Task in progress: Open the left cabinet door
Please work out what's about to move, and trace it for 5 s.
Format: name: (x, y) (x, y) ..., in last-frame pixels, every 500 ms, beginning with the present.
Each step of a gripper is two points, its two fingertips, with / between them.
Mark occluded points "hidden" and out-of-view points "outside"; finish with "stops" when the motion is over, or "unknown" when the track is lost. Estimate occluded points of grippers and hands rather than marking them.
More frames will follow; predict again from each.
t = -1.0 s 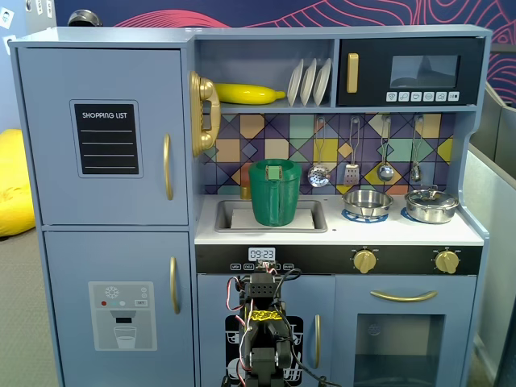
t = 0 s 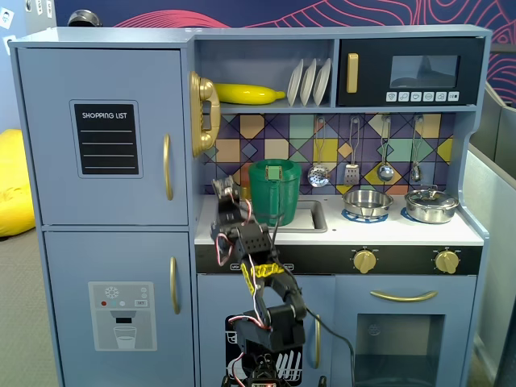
blue cabinet door with shopping list: (106, 137) (106, 137) (106, 137) (105, 138) (97, 144) (96, 144) (94, 145) (76, 151) (60, 156) stops
gripper: (225, 232)/(224, 232) (196, 186)/(193, 187) (177, 179)/(168, 181) (151, 176)/(143, 179) (128, 192)/(122, 196) (178, 190)/(174, 192) (177, 182)/(177, 183) (116, 202)/(116, 203) (126, 217)/(126, 217) (226, 252)/(225, 252) (263, 314)/(263, 314)

